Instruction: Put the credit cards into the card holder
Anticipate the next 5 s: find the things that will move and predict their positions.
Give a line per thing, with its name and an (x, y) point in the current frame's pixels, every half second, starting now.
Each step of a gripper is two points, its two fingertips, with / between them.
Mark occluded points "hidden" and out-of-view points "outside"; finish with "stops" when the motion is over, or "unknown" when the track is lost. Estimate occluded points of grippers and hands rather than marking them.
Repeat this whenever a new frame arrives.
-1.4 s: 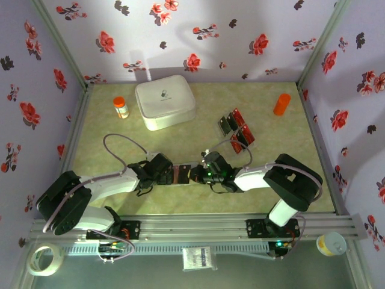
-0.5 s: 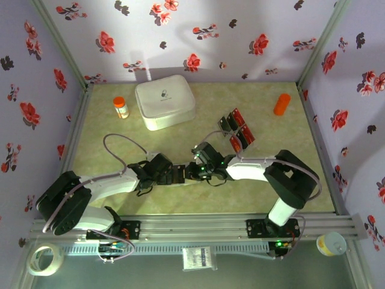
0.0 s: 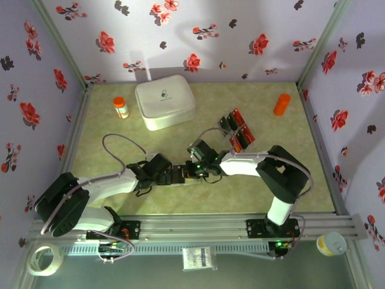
robot's left gripper: (146, 175)/(168, 175) (139, 174)/(161, 172) (139, 178)/(160, 176) (139, 178)/(160, 176) (138, 177)/(160, 175) (139, 167)/(160, 164) (156, 165)/(177, 164) (159, 168)/(180, 168) (160, 168)/(181, 168) (160, 169)/(181, 169) (161, 171)/(182, 172)
robot's right gripper: (184, 174)/(185, 174) (180, 175)/(181, 175) (179, 175)/(180, 175) (177, 175)/(177, 175) (181, 169)/(181, 169) (195, 163)/(195, 163) (197, 163)/(197, 163) (195, 165)/(195, 165) (194, 165)/(195, 165) (190, 167)/(190, 167) (189, 167)/(189, 167)

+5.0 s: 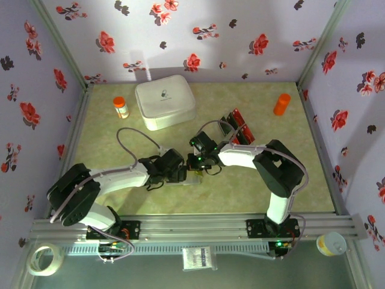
robot's left gripper: (161, 171)/(182, 172) (162, 172)/(181, 173) (162, 173)/(181, 174) (162, 173)/(181, 174) (161, 173)/(180, 174) (161, 173)/(180, 174) (161, 173)/(180, 174) (162, 173)/(180, 174) (160, 172)/(181, 173) (148, 164)/(169, 162) (139, 164)/(160, 161)
robot's right gripper: (189, 167)/(189, 167) (188, 167)/(190, 167) (186, 164)/(192, 165) (185, 165)/(190, 165) (186, 162)/(194, 163) (185, 164)/(192, 165) (184, 163)/(192, 165) (186, 164)/(194, 165) (184, 164)/(192, 166) (175, 163)/(183, 165) (166, 169)/(175, 171)

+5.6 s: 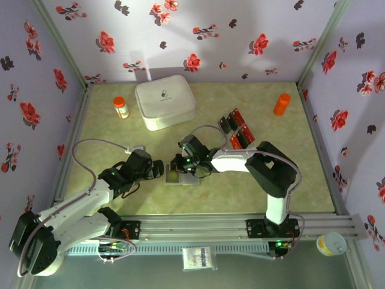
red credit card: (236, 144) (236, 144) (236, 144) hidden hidden (236, 144) (236, 144) (235, 144) (234, 143) (233, 142) (222, 141)
robot's left gripper: (138, 169)/(159, 165) (139, 171)/(160, 167) (141, 171)/(162, 168) (143, 171)/(164, 168) (146, 169)/(167, 166) (150, 170)/(171, 168) (152, 170)/(172, 168) (152, 170)/(172, 168) (152, 170)/(172, 168) (152, 170)/(172, 168) (153, 166)/(174, 164)
robot's right gripper: (171, 168)/(171, 168) (172, 170)/(172, 171) (174, 165)/(175, 165) (188, 155)/(190, 156) (229, 144)/(237, 144) (237, 141)/(244, 140) (237, 141)/(242, 140) (237, 143)/(239, 143) (235, 143)/(238, 142) (234, 142)/(235, 142) (228, 134)/(229, 133)

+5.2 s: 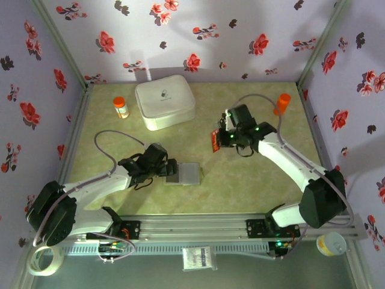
red credit card: (216, 140) (188, 158) (180, 163) (177, 166) (177, 165) (180, 160) (186, 164) (183, 164) stops
robot's left gripper: (152, 167)/(173, 165) (148, 168)/(169, 166) (147, 169)/(168, 167) (147, 171)/(168, 169) (146, 173)/(167, 172) stops
robot's right gripper: (218, 140)/(218, 140) (191, 158)/(192, 158) (183, 162)/(183, 162) (181, 165)/(181, 166) (180, 166)/(180, 166) (185, 157)/(186, 157) (188, 163)/(189, 164) (187, 164)/(187, 165) stops

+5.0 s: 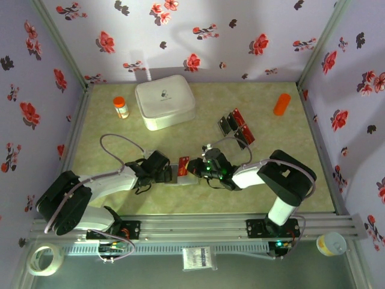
red credit card: (183, 166) (183, 166) (183, 167) (183, 169) (183, 171) (183, 171) (182, 172) (182, 173) (182, 174) (179, 174) (178, 174)
robot's right gripper: (187, 166)/(187, 167) (186, 166)/(187, 167) (186, 168)/(186, 168) (186, 168)/(186, 168) (187, 171)/(187, 171) (187, 173)/(188, 173) (186, 172)/(187, 172) (185, 173)/(186, 173) (186, 175)/(186, 175) (183, 175)/(184, 175) (182, 172)/(187, 172)

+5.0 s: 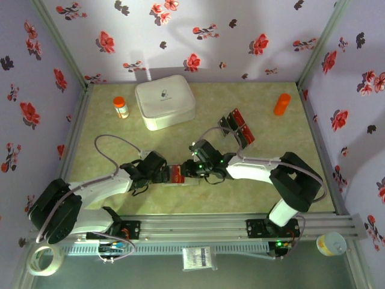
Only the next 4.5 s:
red credit card: (178, 174) (177, 174) (173, 174) (171, 174) stops
robot's left gripper: (143, 174)/(164, 172) (140, 178)/(161, 177) (140, 178)/(161, 177) (137, 174)/(158, 171) (136, 177)/(158, 174) (137, 177)/(158, 175) (137, 177)/(158, 175) (135, 169)/(156, 167) (144, 166)/(165, 164) (155, 169)/(176, 168)
robot's right gripper: (182, 172)/(187, 172) (184, 172)/(185, 172) (178, 173)/(178, 173) (176, 171)/(176, 171) (178, 172)/(178, 172) (177, 173)/(178, 173) (177, 173)/(177, 173) (181, 167)/(181, 167) (195, 158)/(196, 158) (192, 163)/(192, 163)

